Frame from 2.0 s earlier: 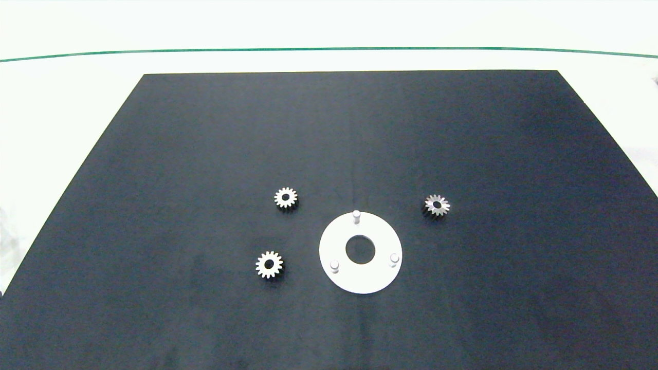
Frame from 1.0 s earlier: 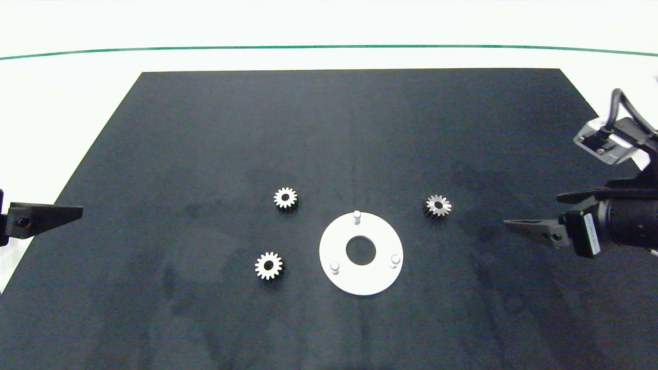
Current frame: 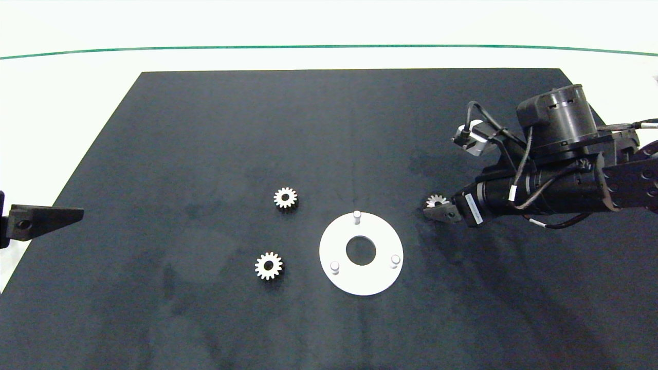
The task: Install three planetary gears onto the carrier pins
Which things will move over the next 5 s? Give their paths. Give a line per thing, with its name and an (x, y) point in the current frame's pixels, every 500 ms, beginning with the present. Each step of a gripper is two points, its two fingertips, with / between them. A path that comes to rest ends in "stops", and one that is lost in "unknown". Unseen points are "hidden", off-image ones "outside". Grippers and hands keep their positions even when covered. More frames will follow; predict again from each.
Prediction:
small metal gear: (437, 207) (437, 207) (437, 207) (437, 207) (438, 207) (440, 207) (425, 222) (410, 247) (401, 251) (399, 253) (398, 255)
robot's left gripper: outside/(73, 210) outside/(71, 210) outside/(67, 208) outside/(67, 208) outside/(66, 208) outside/(66, 208) outside/(61, 208) outside/(60, 211) stops
robot's right gripper: (427, 208)/(467, 185) (419, 210)/(454, 189) (423, 211)/(451, 194) (426, 210)/(448, 197) (428, 208)/(445, 198) (433, 208)/(444, 202) (419, 223)/(431, 213) (401, 252)/(412, 239) (393, 254)/(404, 241) stops

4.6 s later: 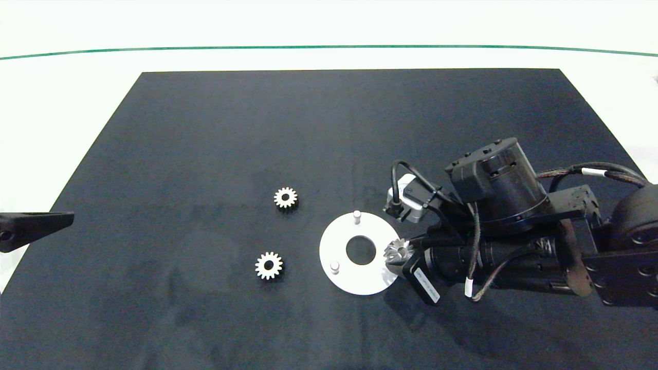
robot's left gripper: outside/(64, 213) outside/(63, 213) outside/(63, 213) outside/(63, 213) outside/(66, 217) (77, 238)/(142, 277) (180, 255)/(231, 296) (225, 255)/(278, 285) (239, 251)/(291, 280) (242, 252)/(293, 281) (244, 251)/(288, 275)
robot's right gripper: (391, 258)/(402, 245) (392, 259)/(403, 246) (391, 261)/(401, 248) (376, 281)/(412, 236) (380, 271)/(418, 228) (451, 247)/(499, 199) (515, 253)/(565, 202) (527, 252)/(576, 199) (534, 255)/(583, 199) stops

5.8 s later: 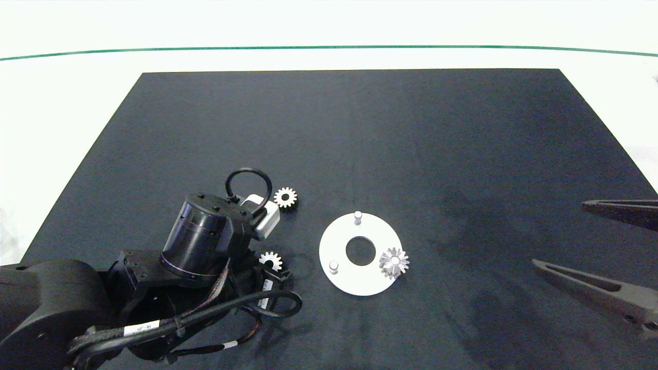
small metal gear: (269, 266) (269, 266) (270, 261) (267, 242) (290, 240) (305, 255) (334, 257) (343, 259) (342, 264) (338, 261) (331, 263)
robot's left gripper: (252, 253)/(283, 270) (256, 258)/(280, 271) (260, 258)/(276, 267) (259, 239)/(270, 244) (281, 232)/(292, 240) (296, 247)/(307, 257) (326, 252)/(336, 261) (339, 248)/(349, 258) (333, 256)/(342, 266) (329, 253)/(338, 262) (323, 253)/(332, 263)
robot's right gripper: (535, 259)/(583, 203) (535, 262)/(582, 208) (546, 260)/(593, 206) (552, 260)/(599, 206) (555, 261)/(601, 205) (587, 255)/(630, 195) (623, 253)/outside (641, 254)/outside (655, 252)/outside stops

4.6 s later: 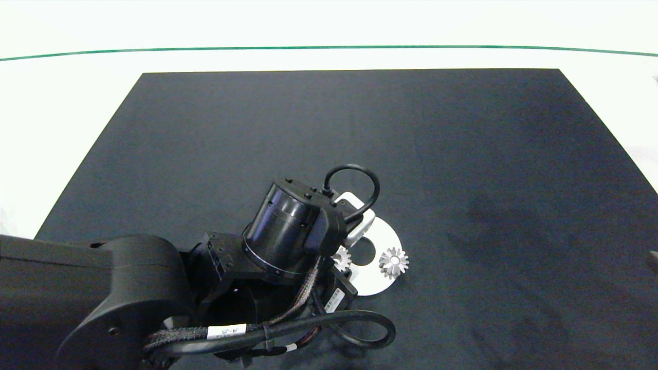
robot's left gripper: (329, 253)/(338, 262) (322, 254)/(331, 264) (321, 255)/(330, 264) (326, 254)/(335, 263) (328, 254)/(337, 263) (311, 238)/(357, 286) (302, 175)/(356, 210) (276, 158)/(323, 182) (269, 174)/(307, 194) (270, 185)/(300, 201) (273, 191)/(296, 203)
robot's right gripper: (657, 251)/outside (656, 253)/outside (655, 253)/outside (654, 254)/outside (655, 254)/outside (656, 253)/outside outside outside stops

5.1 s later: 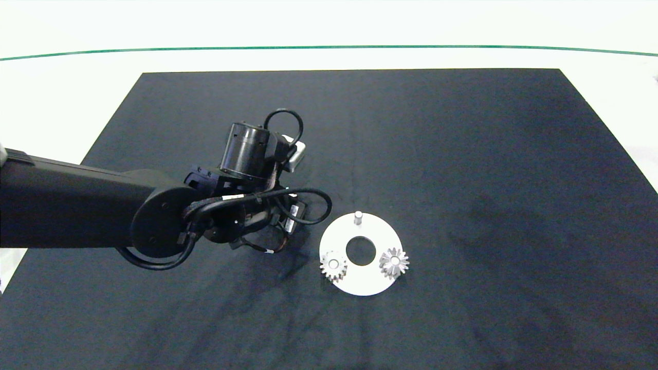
small metal gear: (286, 199) (286, 199) (292, 199) (314, 200) (346, 211) (353, 208) (357, 211) (359, 215) stops
robot's left gripper: (273, 192)/(295, 203) (278, 194)/(293, 202) (282, 196)/(290, 201) (309, 198)/(315, 201) (342, 206)/(347, 210) (347, 204)/(352, 207) (352, 207)/(357, 211) (355, 205)/(360, 209) (326, 185)/(374, 219) (218, 146)/(278, 176) outside/(33, 180)

